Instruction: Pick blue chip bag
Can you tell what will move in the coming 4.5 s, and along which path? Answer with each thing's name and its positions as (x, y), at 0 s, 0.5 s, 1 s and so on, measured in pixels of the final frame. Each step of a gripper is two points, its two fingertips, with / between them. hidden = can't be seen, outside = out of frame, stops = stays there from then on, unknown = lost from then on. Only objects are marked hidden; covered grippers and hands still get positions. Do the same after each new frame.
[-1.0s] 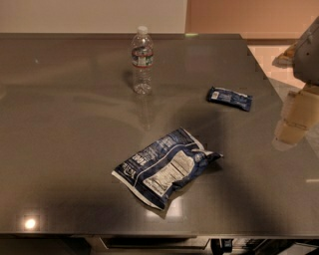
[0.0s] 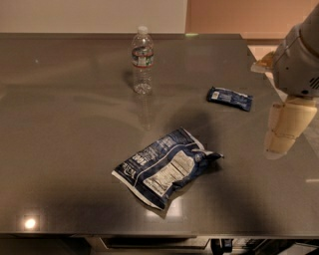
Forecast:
blue chip bag: (165, 168) (165, 168) (165, 168) (165, 168) (165, 169) (164, 167) (162, 163) (166, 150) (166, 134) (163, 119)
robot gripper: (252, 69)/(272, 156) (219, 87)/(248, 171) (192, 108)/(224, 188) (178, 123)/(213, 198) (174, 129)/(204, 195) (173, 135)/(195, 184) (175, 147)/(185, 165) (179, 138)/(182, 151) (179, 122)/(181, 134) (177, 106)/(179, 120)

